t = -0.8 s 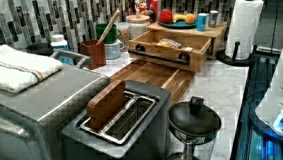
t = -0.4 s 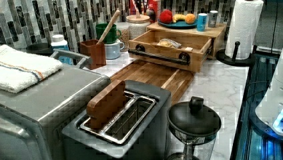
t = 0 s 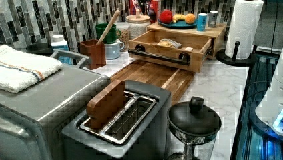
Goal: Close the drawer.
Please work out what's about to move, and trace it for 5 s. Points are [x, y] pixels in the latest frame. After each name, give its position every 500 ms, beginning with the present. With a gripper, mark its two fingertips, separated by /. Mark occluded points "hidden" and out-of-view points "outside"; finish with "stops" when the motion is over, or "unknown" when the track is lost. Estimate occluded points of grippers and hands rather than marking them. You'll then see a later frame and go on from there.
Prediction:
wooden drawer with black handle: [171, 49] [171, 49] [171, 49] [171, 49] [171, 49] [171, 49] [172, 48] [175, 46] [178, 43] [182, 40] [184, 38]
black robot gripper: [137, 12]/[147, 11] [137, 22]/[140, 21] [138, 31]/[139, 30] [134, 46]/[135, 45] [141, 60]/[142, 59] [149, 70]/[150, 69] [150, 65]/[151, 64] [154, 61]/[155, 60] [158, 56]/[160, 55] [163, 52]/[165, 51] [166, 49]/[168, 48]

